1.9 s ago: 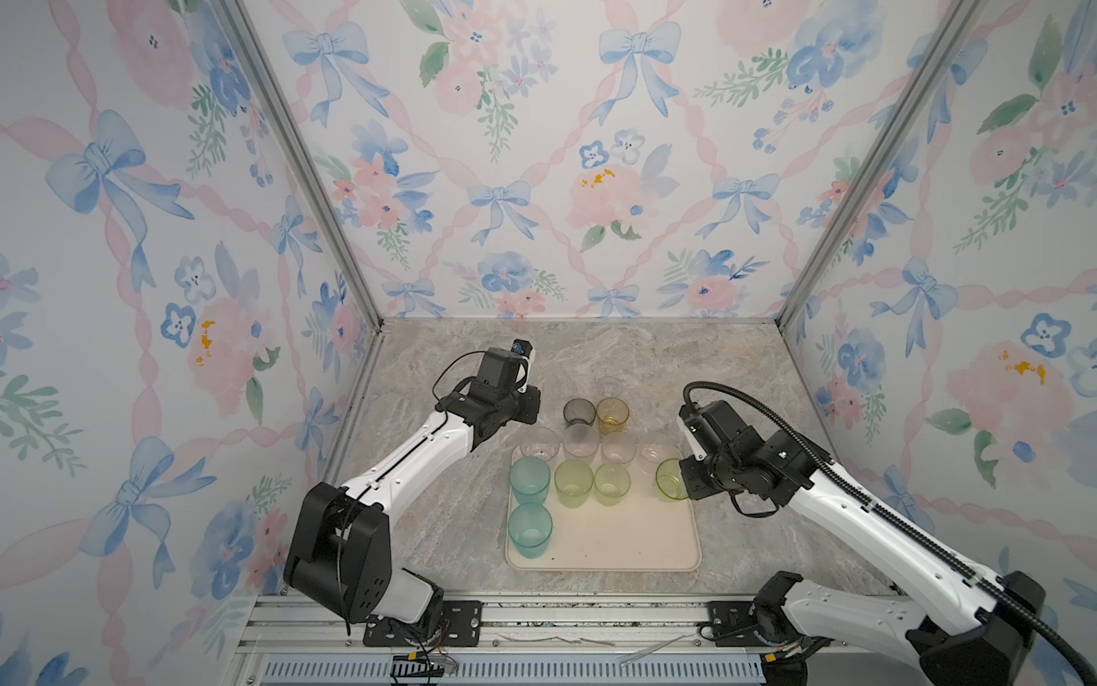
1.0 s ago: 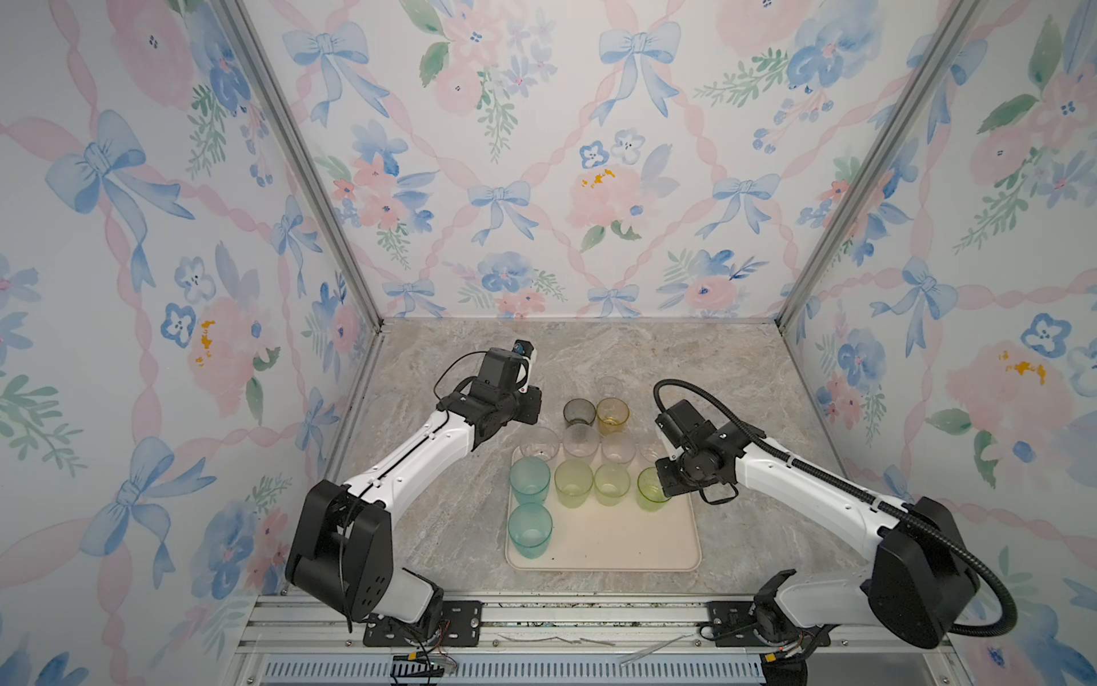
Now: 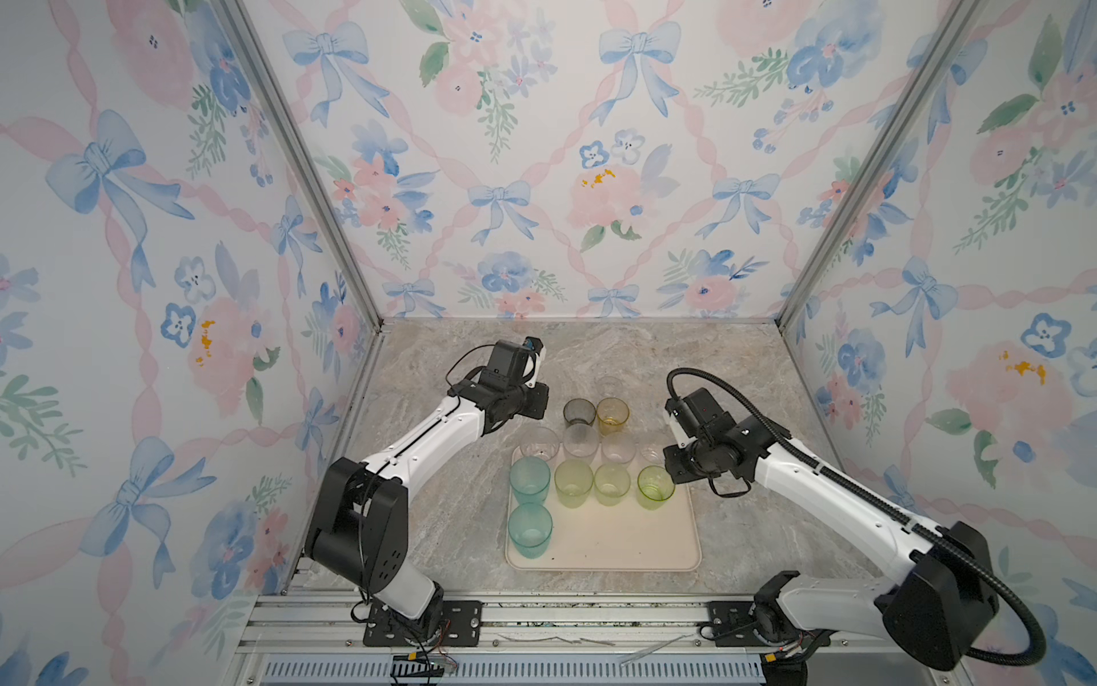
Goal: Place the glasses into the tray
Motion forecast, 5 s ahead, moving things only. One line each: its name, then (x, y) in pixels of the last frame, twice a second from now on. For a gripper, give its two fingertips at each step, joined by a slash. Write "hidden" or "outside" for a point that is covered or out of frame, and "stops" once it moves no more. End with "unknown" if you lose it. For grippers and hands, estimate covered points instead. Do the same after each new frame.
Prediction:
smoky gray glass: (579, 417) (579, 417) (579, 417) (579, 417) (578, 416) (573, 411) (568, 381) (590, 435) (595, 496) (588, 531) (585, 533)
robot's left gripper: (537, 395)/(547, 397) (553, 400)/(562, 403) (560, 404)/(568, 407) (563, 406)/(570, 408) (567, 408)/(567, 408) (564, 406)/(564, 406) (554, 370)/(554, 370) (586, 408)/(586, 408) (586, 509)/(586, 509) (577, 518)/(577, 518) (576, 518)/(576, 518)
robot's right gripper: (668, 468)/(684, 464) (674, 451)/(691, 449) (678, 450)/(695, 447) (682, 447)/(699, 445) stops

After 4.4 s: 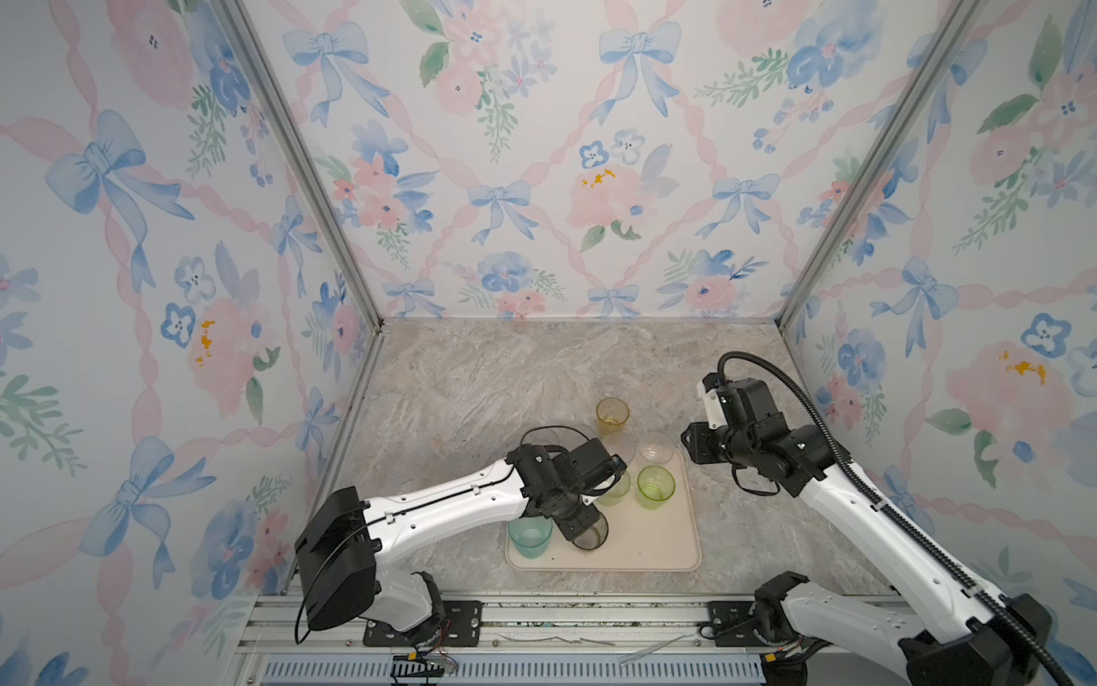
robot's left gripper: (579, 515)/(579, 515) (578, 518)/(578, 518) (573, 517)/(573, 517) (569, 513)/(573, 518) (570, 505)/(575, 511) (566, 446)/(573, 453) (529, 394)/(538, 397) (523, 390)/(532, 392) stops
robot's right gripper: (683, 437)/(700, 436) (680, 440)/(697, 439) (678, 442)/(695, 441) (676, 442)/(693, 441) (674, 444)/(691, 442) (666, 437)/(683, 435) (653, 413)/(668, 411) (635, 410)/(642, 408) (623, 406)/(631, 405) stops

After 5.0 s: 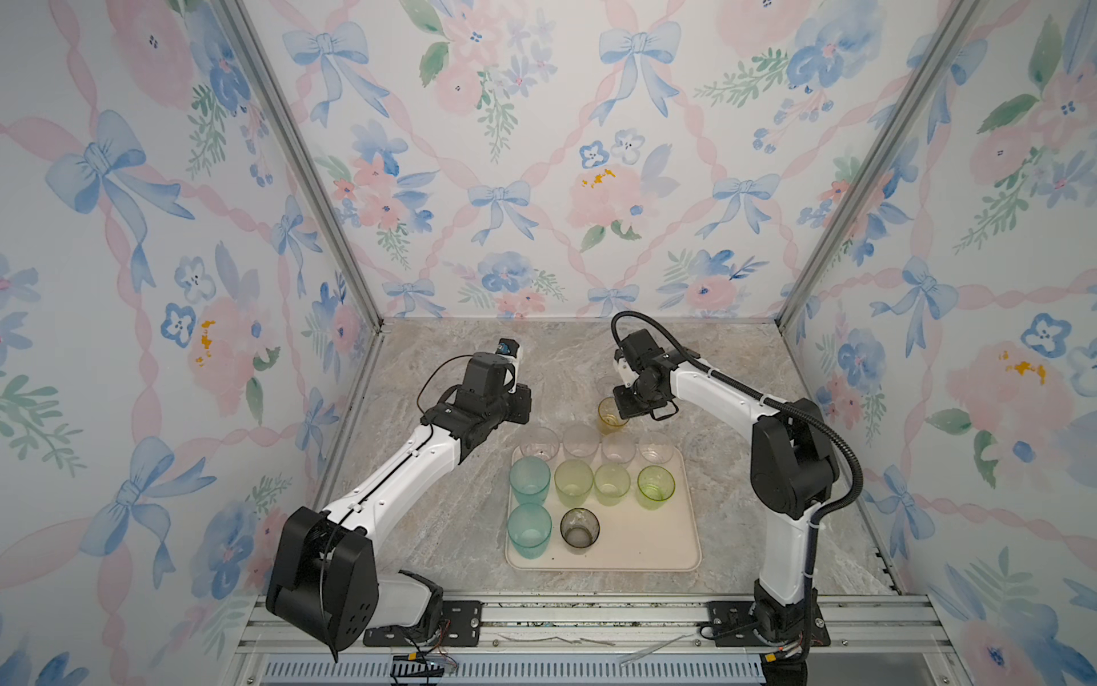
amber glass: (612, 413) (629, 436) (646, 458) (633, 506) (624, 524) stops
robot's right gripper: (625, 410)/(626, 410) (651, 383)/(652, 383) (657, 448)/(658, 448) (646, 500)/(647, 499) (634, 513)/(635, 513) (632, 515)/(633, 515) (631, 517)/(634, 514) (632, 503)/(641, 494) (643, 379)/(653, 377) (623, 368)/(631, 366) (621, 382)/(629, 381)

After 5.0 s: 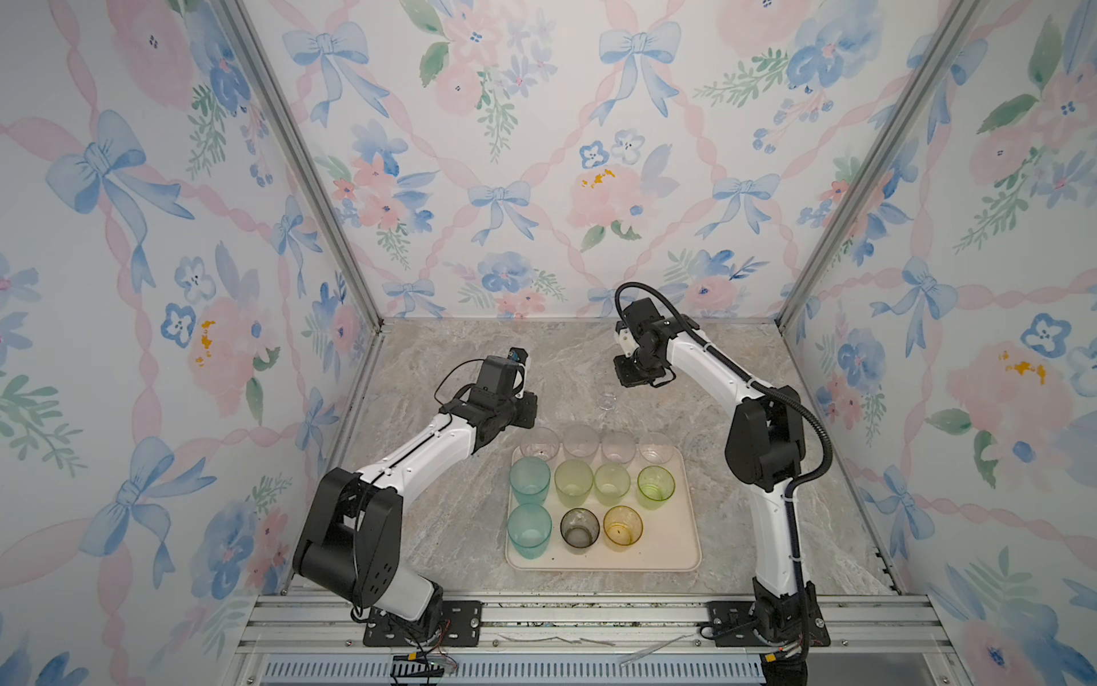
clear glass: (609, 394) (609, 394) (610, 393) (610, 393) (639, 444) (668, 494) (683, 526) (676, 529) (669, 532) stops
robot's left gripper: (525, 402)/(534, 403) (521, 401)/(530, 402) (516, 403)/(525, 404) (512, 407)/(521, 408) (499, 411)/(508, 412) (481, 403)/(491, 403) stops
robot's right gripper: (621, 382)/(629, 381) (616, 383)/(623, 382) (618, 384)/(619, 384) (627, 385)/(628, 385) (674, 378)/(675, 377) (700, 475)/(701, 474) (693, 531)/(694, 530) (681, 531)/(682, 530) (682, 531)/(683, 531) (677, 530)/(685, 527) (677, 485)/(703, 481)

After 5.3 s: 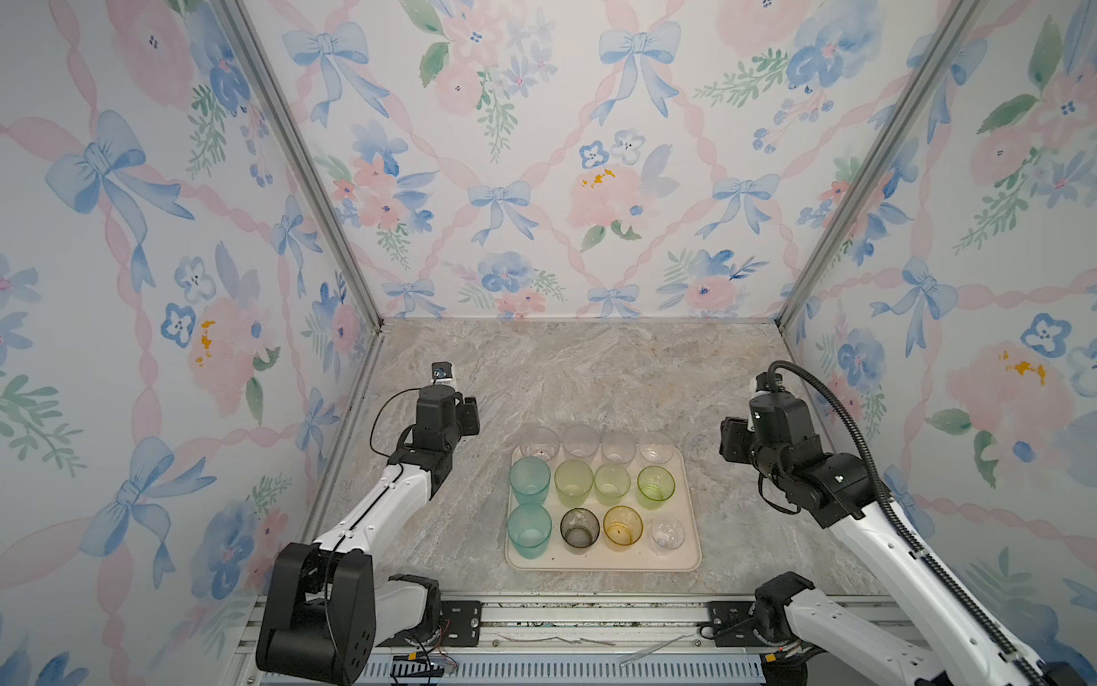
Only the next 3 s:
robot's left gripper: (451, 402)/(472, 400) (432, 424)/(457, 422) (425, 423)/(466, 421) stops
robot's right gripper: (723, 424)/(753, 428) (770, 413)/(800, 425) (761, 413)/(790, 424) (752, 416)/(782, 426) (744, 421)/(775, 430) (714, 419)/(746, 421) (714, 411)/(756, 415)

